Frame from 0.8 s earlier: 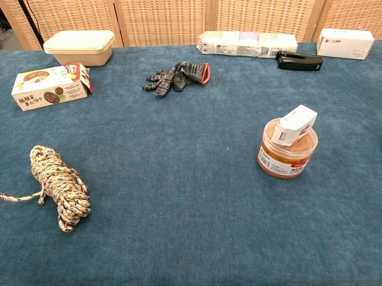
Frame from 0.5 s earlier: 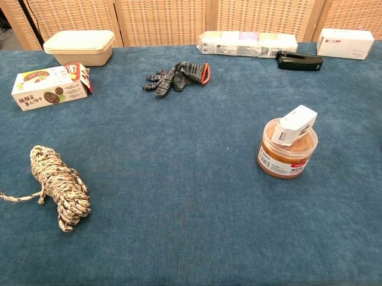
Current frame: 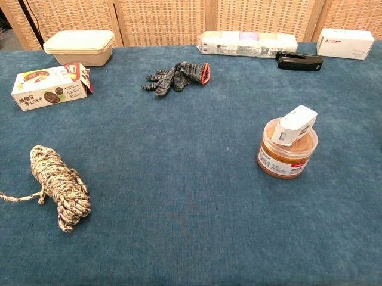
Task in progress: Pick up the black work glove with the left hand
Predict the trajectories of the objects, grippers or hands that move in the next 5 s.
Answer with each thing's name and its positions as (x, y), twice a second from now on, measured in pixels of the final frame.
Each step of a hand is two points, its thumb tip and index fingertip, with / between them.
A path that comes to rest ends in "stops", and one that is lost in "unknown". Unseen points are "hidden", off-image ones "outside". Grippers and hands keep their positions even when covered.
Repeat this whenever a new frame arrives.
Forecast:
black work glove with orange cuff: (178, 77) (178, 77) (178, 77) (173, 81) (168, 87) (163, 92) (163, 92) (163, 92) (161, 92) (154, 83) (171, 48)
left robot hand: outside (70, 74)/(98, 16) (134, 91)/(161, 53) (132, 112)/(166, 78) (117, 125)/(160, 95) (74, 104)/(127, 69) (138, 108)/(167, 69) (149, 112)/(168, 74) (150, 103)/(159, 79) (142, 88)/(153, 71) (149, 54)/(168, 33)

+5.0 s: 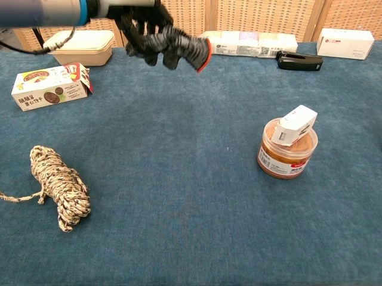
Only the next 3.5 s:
black work glove with orange cuff: (171, 48) (186, 2) (205, 13) (225, 17) (232, 22) (237, 26) (237, 29) (236, 30)
left robot hand: (149, 54)/(168, 33) (166, 4)/(184, 0) (182, 19)/(200, 0) (205, 26)/(217, 2) (215, 32)/(224, 8) (222, 37)/(228, 12) (223, 40)/(228, 16) (222, 43)/(227, 18)
right robot hand: outside outside (365, 127)/(316, 27) (322, 135)/(275, 41) (306, 130)/(265, 34) (298, 128)/(259, 30) (301, 130)/(260, 32) (305, 129)/(263, 32)

